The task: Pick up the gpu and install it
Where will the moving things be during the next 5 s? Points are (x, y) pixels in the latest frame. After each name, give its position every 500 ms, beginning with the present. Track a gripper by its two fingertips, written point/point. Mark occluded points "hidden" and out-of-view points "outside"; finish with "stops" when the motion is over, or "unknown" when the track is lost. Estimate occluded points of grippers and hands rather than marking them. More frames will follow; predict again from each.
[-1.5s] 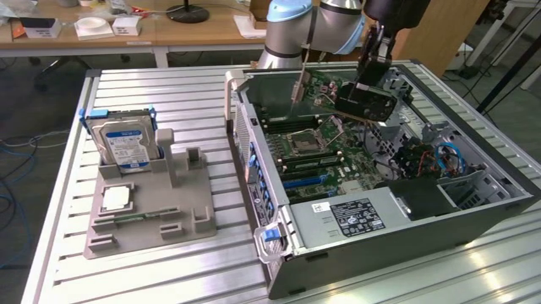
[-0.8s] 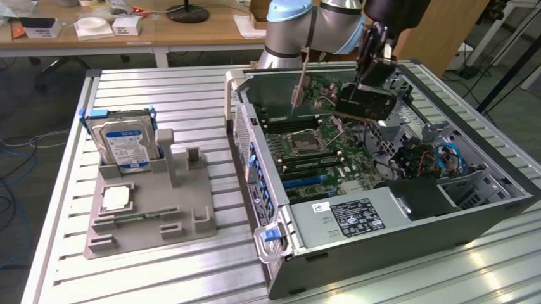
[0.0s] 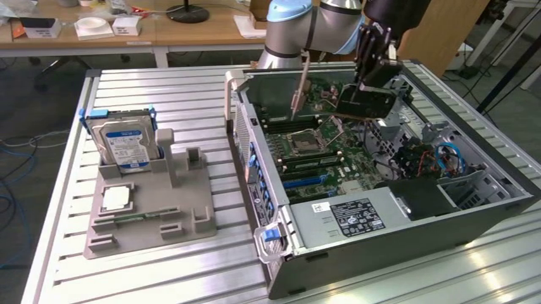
graphics card: (345, 99) (345, 100) (344, 101) (344, 102) (345, 102) (346, 102) (345, 103) (344, 105) (343, 106) (342, 108) (340, 111)
gripper: (355, 95)/(357, 101) (355, 95)/(358, 101) (355, 96)/(358, 101) (355, 96)/(359, 102) (355, 96)/(359, 102) (355, 96)/(359, 102) (355, 96)/(359, 102) (355, 96)/(359, 102) (353, 100)/(358, 106) (350, 102)/(354, 108) (348, 104)/(353, 110)

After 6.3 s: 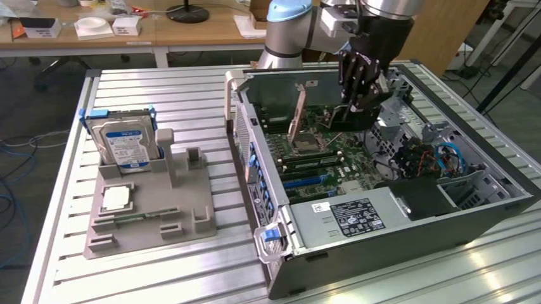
graphics card: (335, 119) (332, 123) (330, 128) (327, 131) (323, 135) (320, 139) (316, 143) (314, 144) (312, 146) stops
gripper: (344, 114)/(347, 120) (341, 118)/(345, 124) (339, 122)/(343, 128) (337, 125)/(341, 131) (334, 129)/(338, 134) (329, 133)/(333, 138) (322, 136)/(326, 142) (320, 138)/(324, 144) (320, 140)/(323, 146) (319, 144)/(323, 150) (319, 145)/(323, 151)

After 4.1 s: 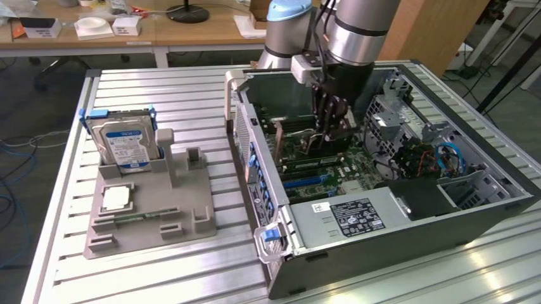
graphics card: (312, 146) (312, 149) (312, 149) (312, 149) (313, 151) (314, 154) (313, 154) (311, 153) (311, 155) (310, 158) (310, 160)
gripper: (319, 141)/(323, 147) (319, 145)/(323, 150) (319, 145)/(323, 151) (319, 145)/(323, 151) (319, 147)/(323, 152) (320, 149)/(324, 155) (320, 151)/(323, 157) (318, 147)/(321, 153) (318, 149)/(322, 155) (319, 154)/(322, 160) (318, 156)/(321, 162)

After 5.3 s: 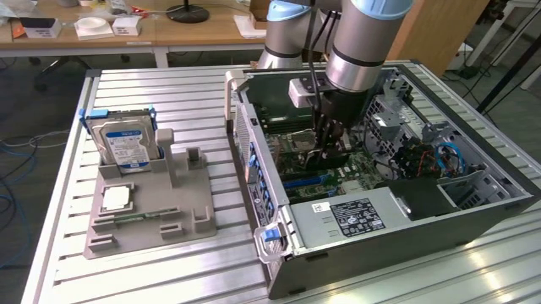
graphics card: (310, 161) (311, 162) (310, 164) (308, 165) (306, 166) (304, 168) stops
gripper: (318, 156)/(321, 162) (318, 158)/(322, 164) (318, 159)/(321, 165) (316, 160)/(319, 167) (315, 162)/(319, 169) (312, 163)/(315, 170) stops

